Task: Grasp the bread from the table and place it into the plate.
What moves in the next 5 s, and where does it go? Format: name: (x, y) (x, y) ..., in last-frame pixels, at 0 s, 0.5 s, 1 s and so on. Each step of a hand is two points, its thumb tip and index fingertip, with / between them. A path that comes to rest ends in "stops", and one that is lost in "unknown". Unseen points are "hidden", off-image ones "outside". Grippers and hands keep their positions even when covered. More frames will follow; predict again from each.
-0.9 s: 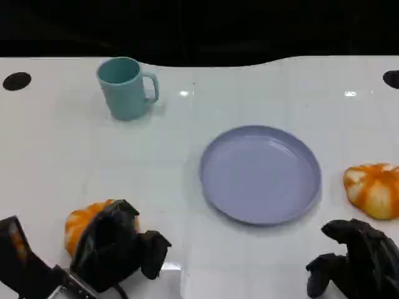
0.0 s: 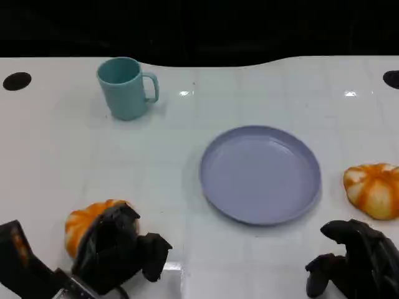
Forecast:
ring-shaped bread: (102, 232) (102, 232) (102, 232) (102, 232) (102, 232) (99, 226) (97, 216) (96, 212) (110, 187) (155, 160) (220, 151)
hand on the left: (152, 279)/(138, 217) (170, 252)/(170, 208) (145, 253)/(159, 174) (128, 264)/(148, 176) (115, 266)/(139, 192) (107, 252)/(127, 196) (102, 238)/(119, 196) (106, 230)/(117, 194) (122, 197)/(129, 166) (159, 164)/(168, 133) (213, 155)/(222, 124)

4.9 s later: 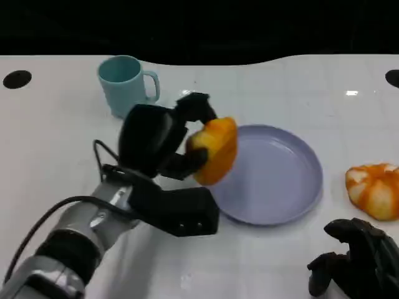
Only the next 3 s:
ring-shaped bread: (213, 151) (247, 152) (263, 161) (252, 178) (244, 178) stops
hand on the left: (205, 154)/(215, 123) (243, 155)/(248, 127) (261, 160)/(268, 121) (247, 170)/(266, 105) (228, 181)/(249, 114) (200, 217)/(205, 152) (173, 254)/(160, 190)

